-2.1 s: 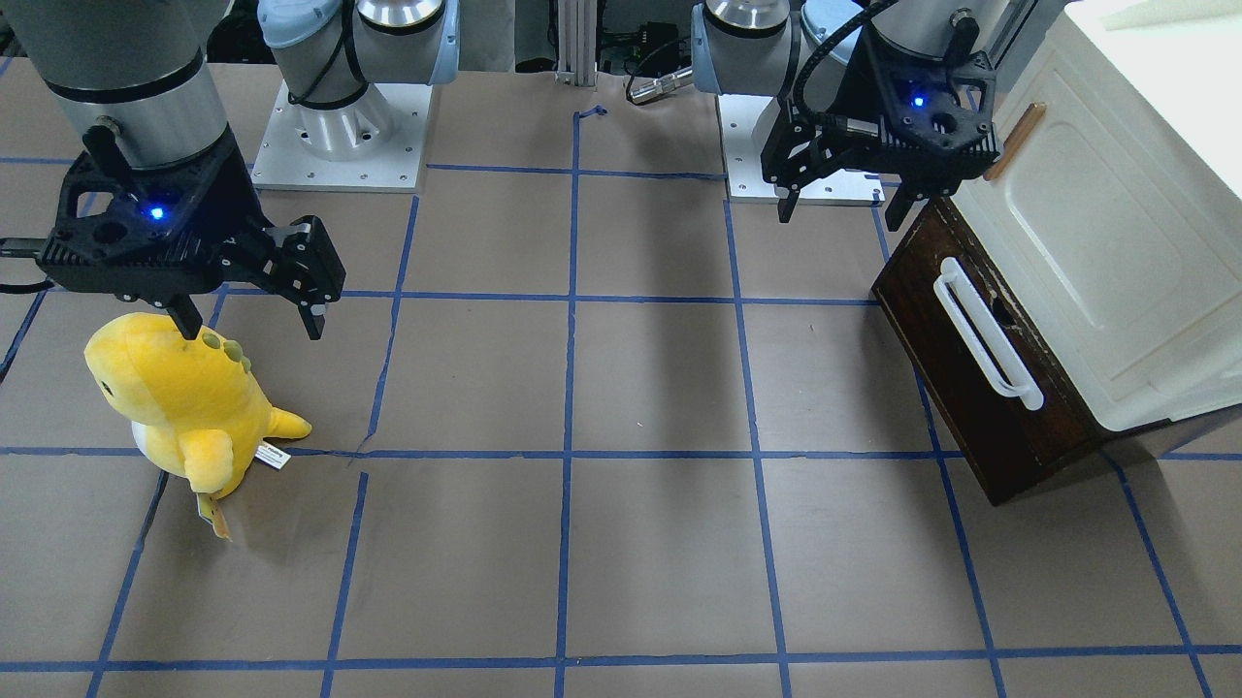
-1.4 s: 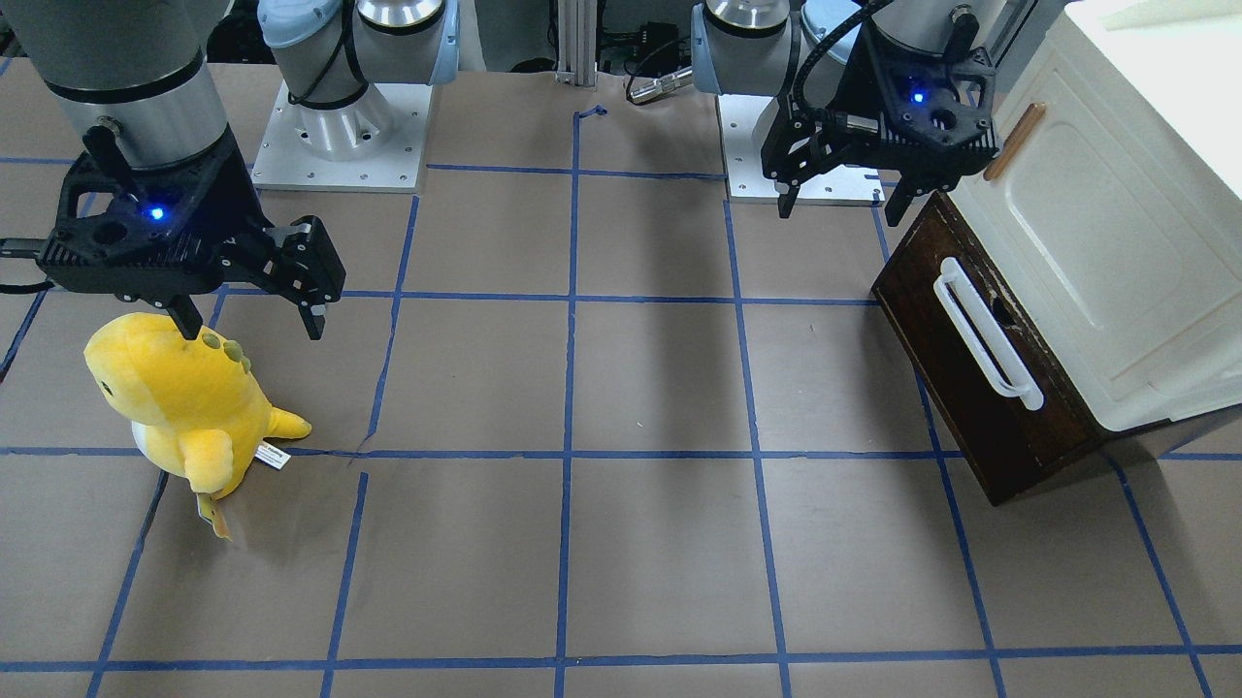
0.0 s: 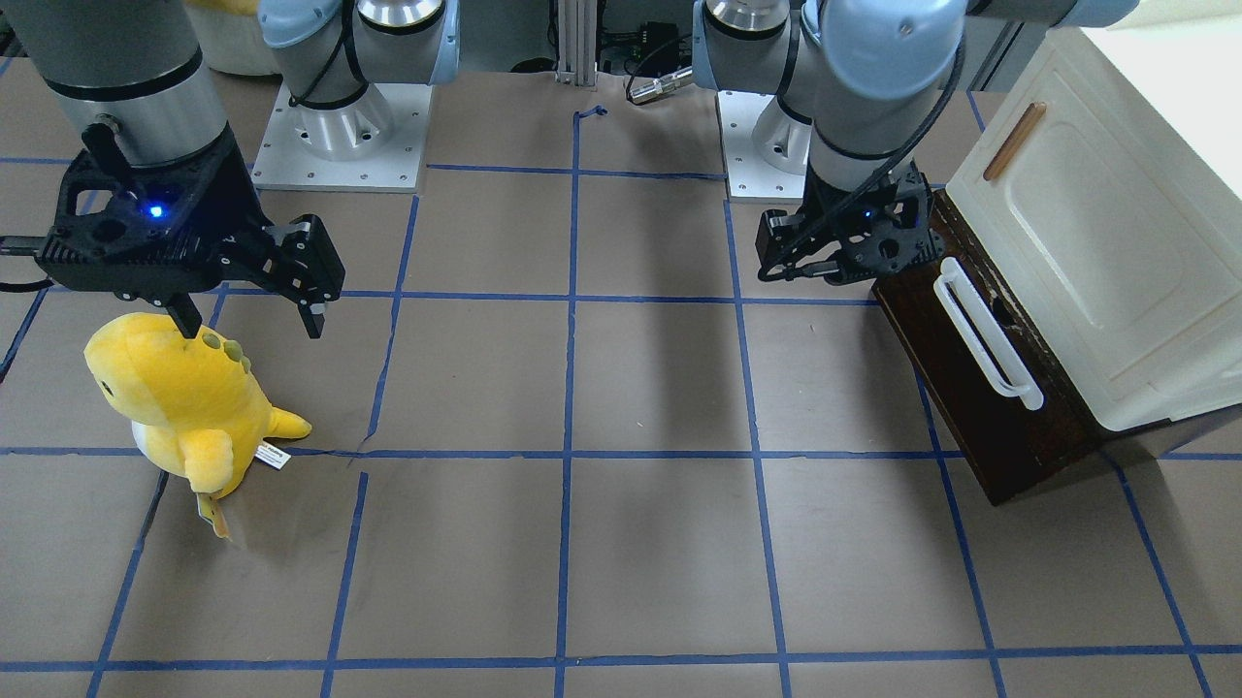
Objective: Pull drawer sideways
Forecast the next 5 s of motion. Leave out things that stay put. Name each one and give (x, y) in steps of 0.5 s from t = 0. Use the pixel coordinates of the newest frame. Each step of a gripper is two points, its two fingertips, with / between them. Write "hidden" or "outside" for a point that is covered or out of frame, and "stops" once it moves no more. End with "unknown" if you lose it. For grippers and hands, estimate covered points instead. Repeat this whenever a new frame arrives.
robot's left gripper: (875, 251)/(791, 271) (864, 265)/(794, 296) (857, 276)/(797, 308) (901, 302)/(845, 329) (942, 324)/(888, 345) (977, 305)/(922, 327) (985, 296)/(945, 314) (994, 303)/(956, 325) (988, 310)/(958, 330) (989, 319)/(963, 333) (987, 321)/(964, 333)

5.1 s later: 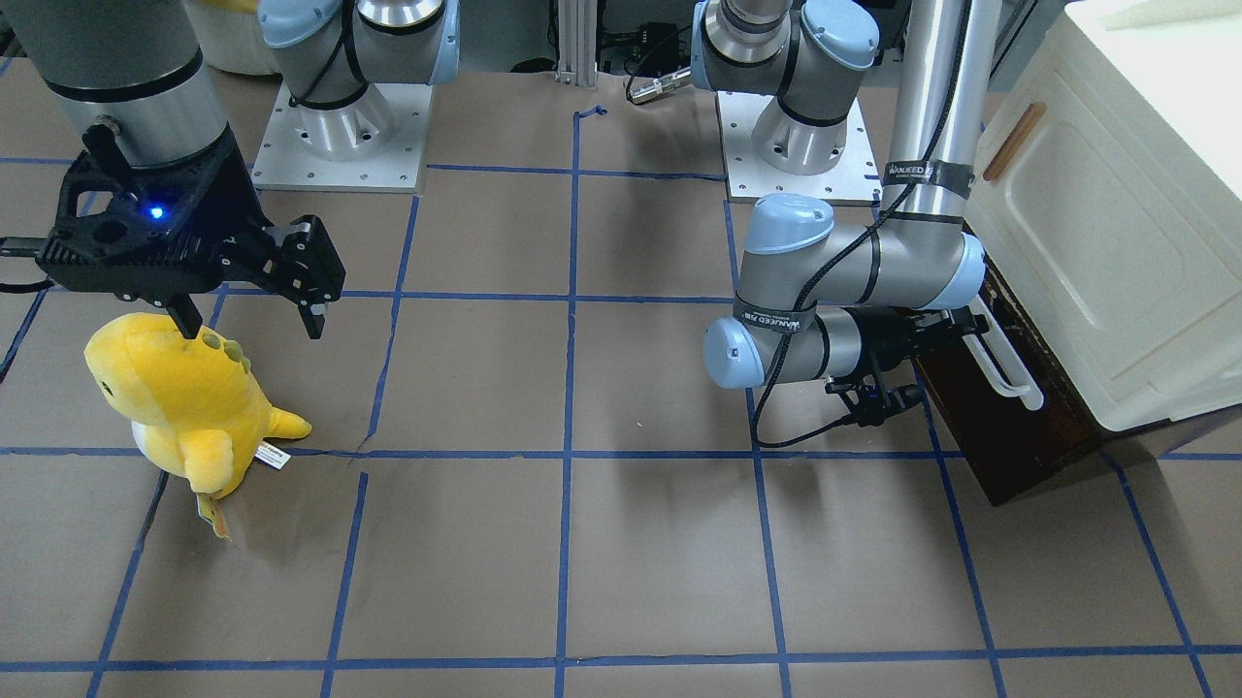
dark wooden drawer with white handle: (1073, 326) (1071, 326) (1069, 326) (1067, 327) (1063, 328) (1058, 329) (1052, 330) (1044, 331) (1038, 332) stops
robot's left gripper: (987, 321)/(964, 333) (982, 324)/(970, 331) (982, 324)/(970, 331) (979, 325)/(968, 331) (977, 325)/(965, 332) (971, 326)/(959, 333) (964, 328)/(952, 334) (956, 329)/(944, 336) (949, 330)/(938, 336) (944, 331)/(933, 337) (937, 332)/(926, 338)

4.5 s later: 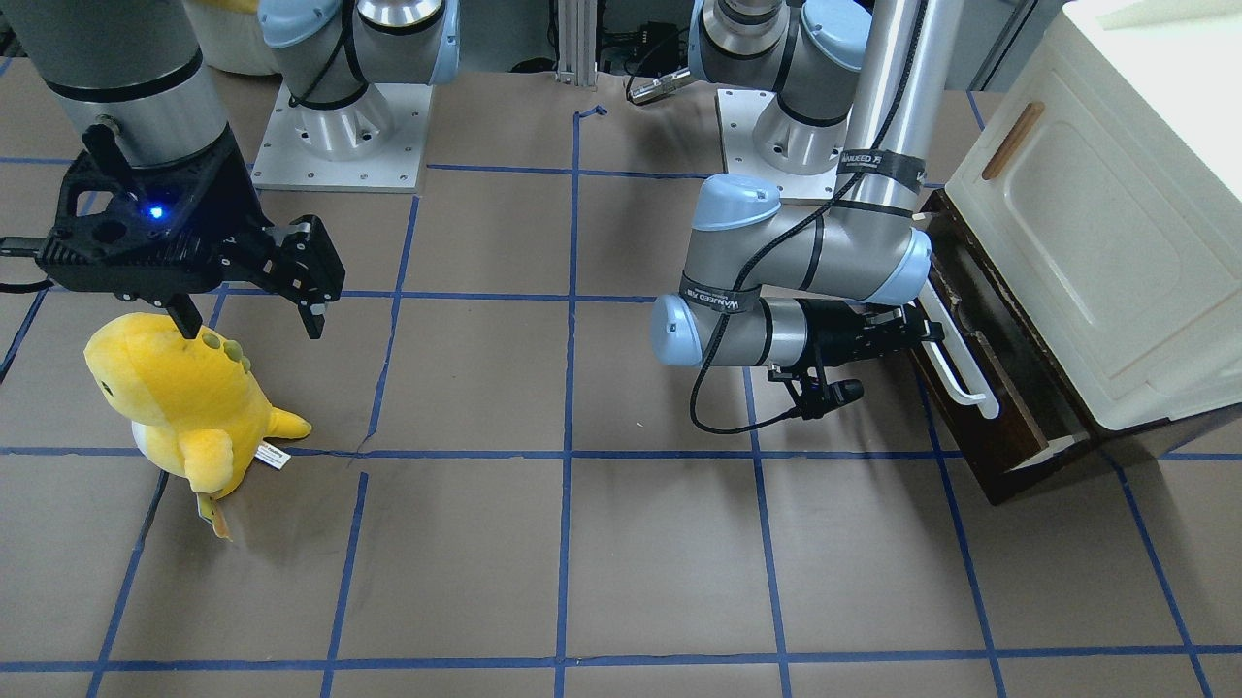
robot's left gripper: (944, 331)/(932, 337) (937, 332)/(926, 338) (930, 332)/(919, 338) (931, 333)/(920, 339) (931, 333)/(920, 339) (929, 332)/(919, 338) (925, 333)/(914, 339) (922, 333)/(911, 339) (921, 335)/(910, 340) (926, 344)/(914, 350) (920, 346)/(908, 351)

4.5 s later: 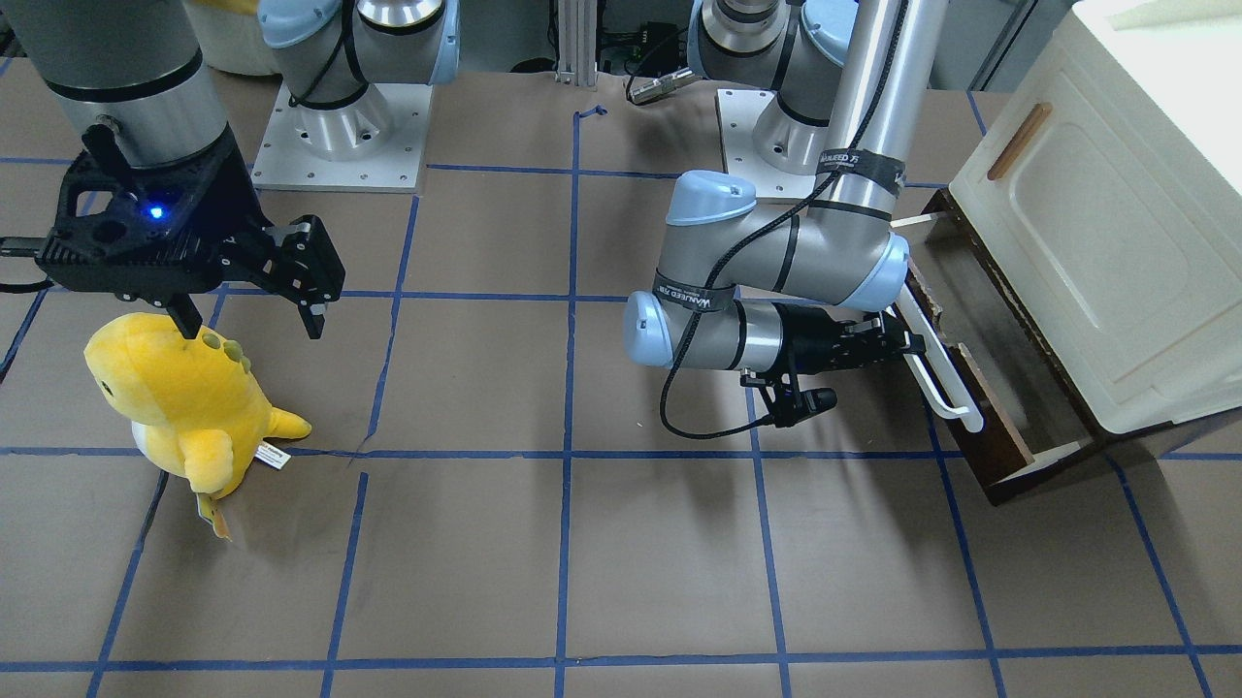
dark wooden drawer with white handle: (1017, 341) (1010, 342) (1003, 343) (996, 343) (990, 343) (985, 345) stops
robot's left gripper: (925, 345)/(914, 350) (919, 346)/(907, 351) (909, 344)/(898, 350) (903, 344)/(893, 349) (899, 346)/(888, 352) (897, 349)/(887, 354) (889, 348)/(879, 353) (887, 348)/(876, 353) (900, 329)/(852, 356) (876, 296)/(803, 327) (828, 269)/(741, 294)

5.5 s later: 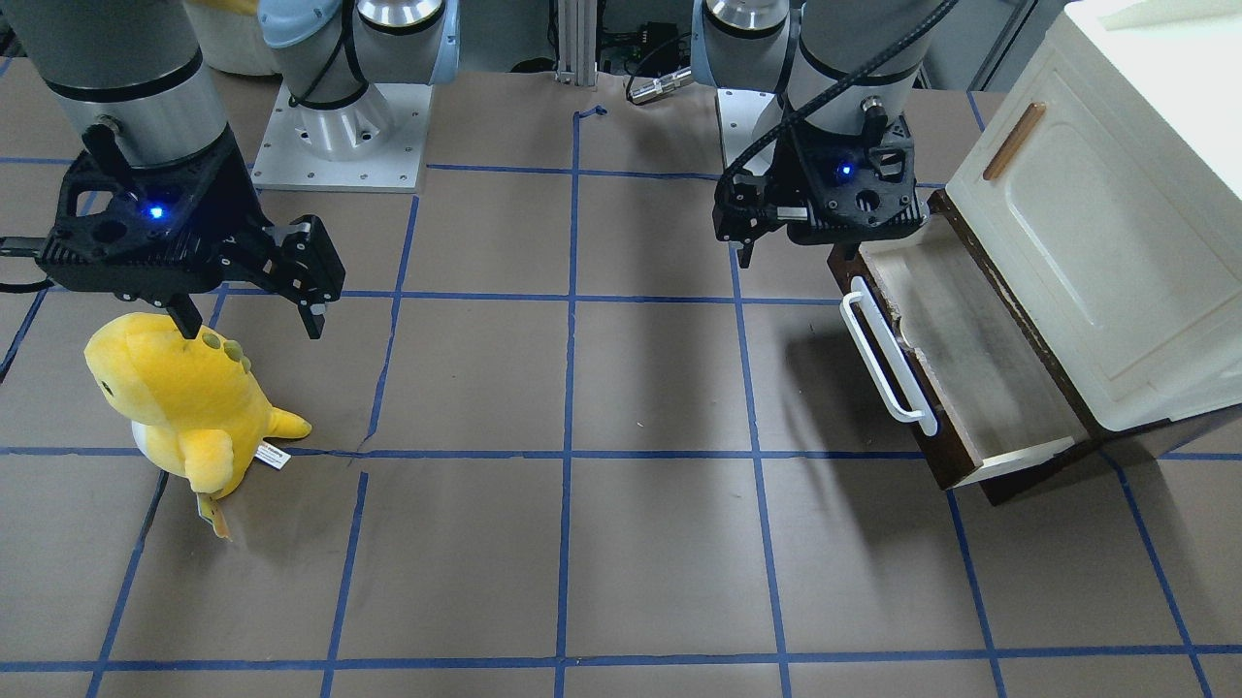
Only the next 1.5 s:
robot's left gripper: (842, 255)/(748, 264) (852, 252)/(757, 254) (869, 248)/(773, 250) (875, 241)/(779, 245)

